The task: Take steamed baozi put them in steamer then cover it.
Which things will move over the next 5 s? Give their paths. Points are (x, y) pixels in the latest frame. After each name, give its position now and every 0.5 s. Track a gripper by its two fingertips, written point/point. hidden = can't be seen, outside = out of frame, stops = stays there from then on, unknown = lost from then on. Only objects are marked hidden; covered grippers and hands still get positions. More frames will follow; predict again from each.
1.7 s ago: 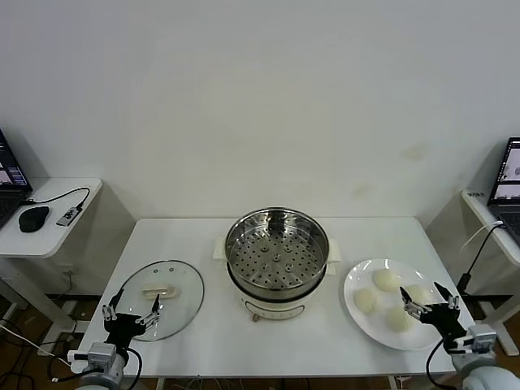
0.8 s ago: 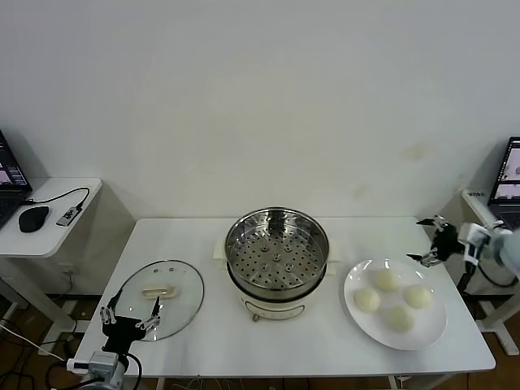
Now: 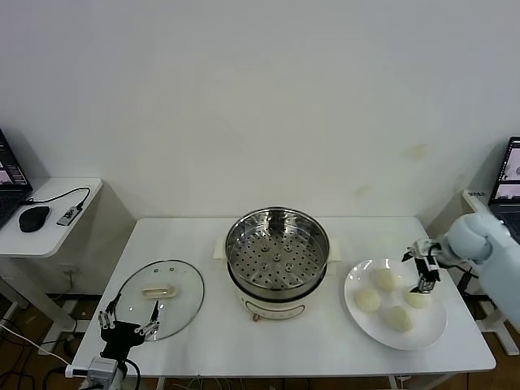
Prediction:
white baozi: (387, 280) (387, 280) (387, 279) (389, 274) (384, 250) (351, 221) (301, 210) (282, 217) (276, 224) (272, 228) (269, 232)
robot's right gripper: (400, 264)/(407, 292) (389, 266)/(395, 293) (388, 268)/(393, 292) (392, 265)/(395, 283) (384, 229)/(387, 248) (330, 192)/(336, 210) (283, 202)/(299, 215) (271, 217)/(289, 223) (264, 225)/(282, 229) (262, 228)/(280, 233) (260, 218)/(287, 229)

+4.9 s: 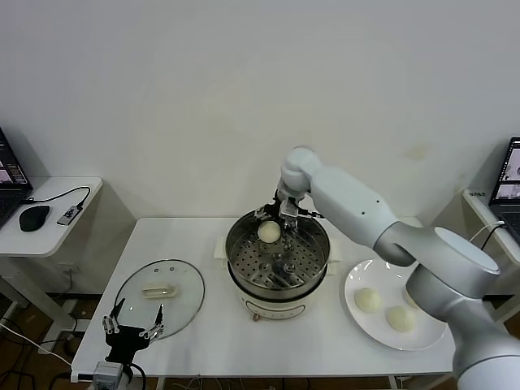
white baozi: (367, 300) (367, 300) (367, 300) (367, 300) (367, 300) (367, 300) (367, 300) (367, 300) (371, 290) (379, 267) (346, 229)
robot's left gripper: (125, 298)/(162, 304) (125, 296)/(162, 302) (127, 295)/(165, 302) (131, 300)/(167, 307) (130, 303)/(166, 310) (131, 304)/(167, 311) (132, 306)/(167, 314) (133, 307)/(169, 315) (134, 307)/(170, 315) (139, 302)/(174, 310) (134, 299)/(170, 307)
robot's right gripper: (259, 222)/(286, 231) (291, 193)/(313, 215) (361, 204)/(370, 233) (386, 245)/(391, 274) (381, 271)/(387, 299) (373, 282)/(380, 310) (369, 286)/(376, 314) (367, 288)/(373, 315) (370, 290)/(373, 306) (380, 255)/(383, 271) (333, 214)/(336, 231)

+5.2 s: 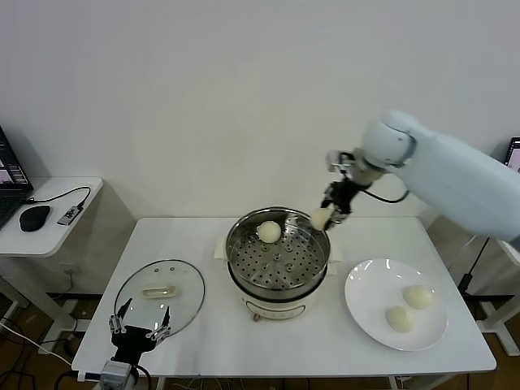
white baozi: (323, 219) (275, 236) (255, 247) (251, 253) (250, 257) stops
robot's left gripper: (133, 298)/(169, 306) (129, 294)/(167, 302) (131, 294)/(169, 301) (133, 295)/(170, 302) (136, 295)/(173, 303) (136, 297)/(173, 305) (137, 301)/(173, 310) (135, 305)/(172, 313) stops
robot's right gripper: (308, 214)/(311, 231) (266, 235)/(270, 251) (252, 244)/(255, 260) (250, 247)/(253, 265) (260, 230)/(264, 258) (315, 215)/(322, 245) (378, 250)/(388, 280) (401, 279)/(413, 309) (405, 295)/(416, 325) (405, 305)/(416, 335) (400, 304)/(410, 334)

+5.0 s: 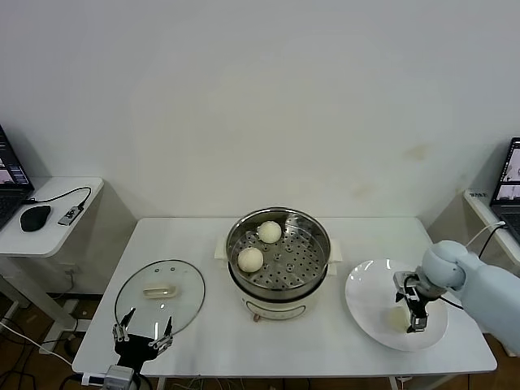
white baozi: (400, 319) (400, 319) (404, 312) (393, 279) (346, 236) (301, 229) (288, 249) (284, 269) (280, 276) stops
robot's left gripper: (136, 308)/(172, 316) (138, 308)/(173, 316) (138, 309)/(174, 317) (138, 303)/(174, 311) (129, 300)/(166, 306) (123, 299)/(161, 304) (123, 297)/(161, 302) (125, 297)/(163, 302) (126, 297)/(163, 302) (130, 296)/(168, 302) (135, 294)/(172, 300)
robot's right gripper: (400, 304)/(410, 334) (401, 306)/(410, 335) (403, 308)/(409, 327) (396, 269)/(401, 288) (334, 217)/(342, 235) (284, 224)/(302, 236) (277, 251)/(297, 254) (273, 273)/(293, 272) (267, 279)/(293, 278) (278, 243)/(309, 254) (344, 221)/(362, 248)

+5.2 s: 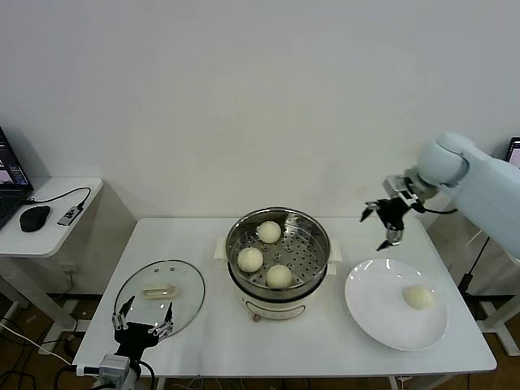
white baozi: (418, 297) (418, 297) (418, 297) (418, 297) (418, 297) (418, 297) (418, 296) (412, 275) (383, 262) (347, 251) (311, 240)
robot's left gripper: (135, 296)/(172, 302) (138, 302)/(174, 308) (139, 304)/(175, 310) (142, 304)/(177, 310) (143, 304)/(179, 311) (146, 306)/(181, 313) (147, 307)/(182, 313) (148, 302)/(183, 308) (146, 293)/(181, 300) (141, 290)/(177, 296) (139, 291)/(175, 297)
robot's right gripper: (369, 225)/(382, 253) (401, 250)/(411, 277) (410, 264)/(419, 291) (418, 275)/(428, 303) (419, 283)/(429, 310) (416, 284)/(426, 312) (418, 288)/(424, 307) (415, 270)/(420, 289) (368, 225)/(372, 244) (322, 216)/(326, 235) (306, 229)/(309, 246)

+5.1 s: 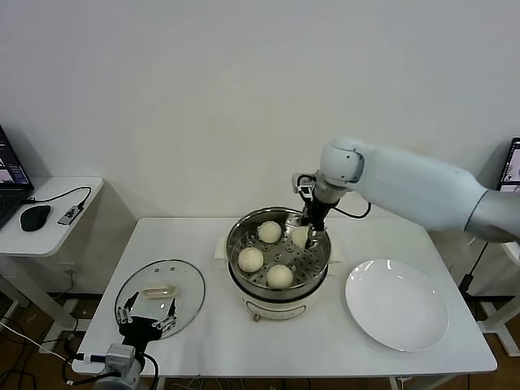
white baozi: (304, 237) (304, 243) (304, 248) stops
robot's left gripper: (139, 291)/(175, 298) (142, 294)/(178, 300) (142, 294)/(177, 301) (136, 290)/(173, 294) (129, 278)/(167, 281) (127, 267)/(165, 272) (126, 260)/(157, 276) (141, 274)/(156, 294) (146, 284)/(156, 304) (145, 274)/(154, 294) (142, 264)/(150, 285)
robot's right gripper: (306, 231)/(308, 249) (306, 241)/(309, 260) (310, 229)/(314, 255) (315, 180)/(308, 208) (348, 155)/(325, 178) (395, 208)/(365, 215) (423, 256)/(392, 256) (431, 266)/(399, 264) (435, 270)/(402, 267) (436, 274)/(403, 271) (438, 278)/(405, 274)

